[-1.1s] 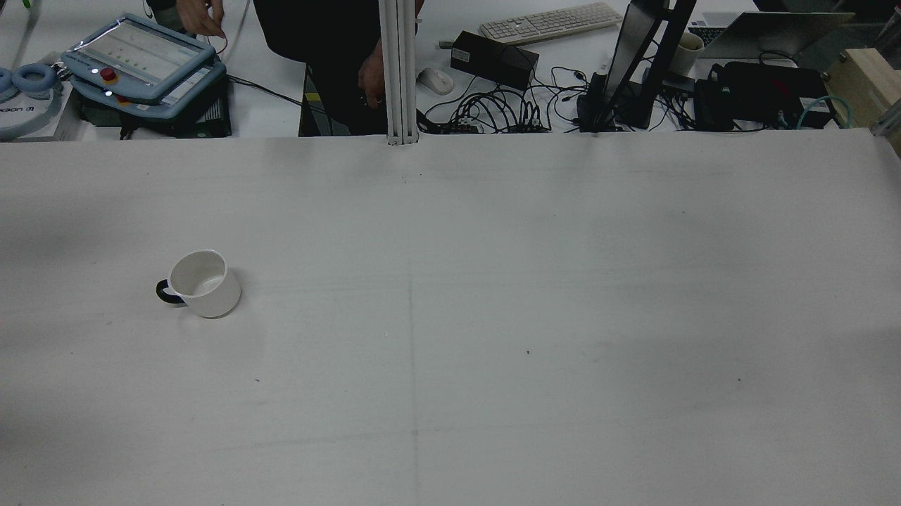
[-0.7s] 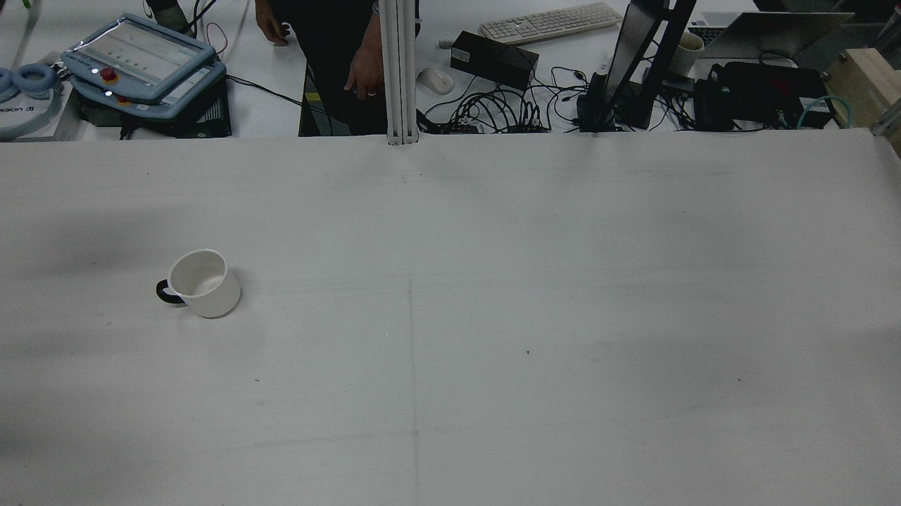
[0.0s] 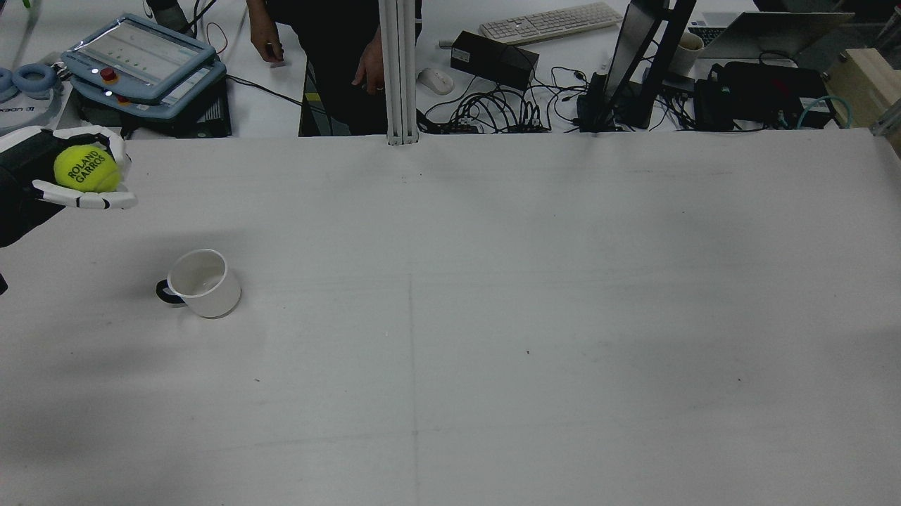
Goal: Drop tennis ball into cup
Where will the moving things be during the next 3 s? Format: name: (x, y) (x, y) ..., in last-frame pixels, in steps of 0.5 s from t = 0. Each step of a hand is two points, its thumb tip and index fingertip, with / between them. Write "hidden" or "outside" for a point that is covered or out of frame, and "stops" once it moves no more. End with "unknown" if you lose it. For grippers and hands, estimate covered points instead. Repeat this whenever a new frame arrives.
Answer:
yellow tennis ball: (86, 170) (125, 199) (133, 203) (163, 235) (201, 279) stops
five-fingered robot hand: (134, 201)/(122, 159) (171, 229)/(162, 192) (177, 233)/(170, 197) (180, 234)/(174, 188) (181, 236)/(178, 173) (178, 232)/(180, 165) (70, 137)/(58, 47)
human hand on the right: (353, 83)/(369, 91) (352, 74)/(369, 84) (361, 59)/(375, 70) (363, 56)/(377, 68) (361, 59)/(376, 70) (358, 58)/(376, 70) (366, 60)/(377, 71)

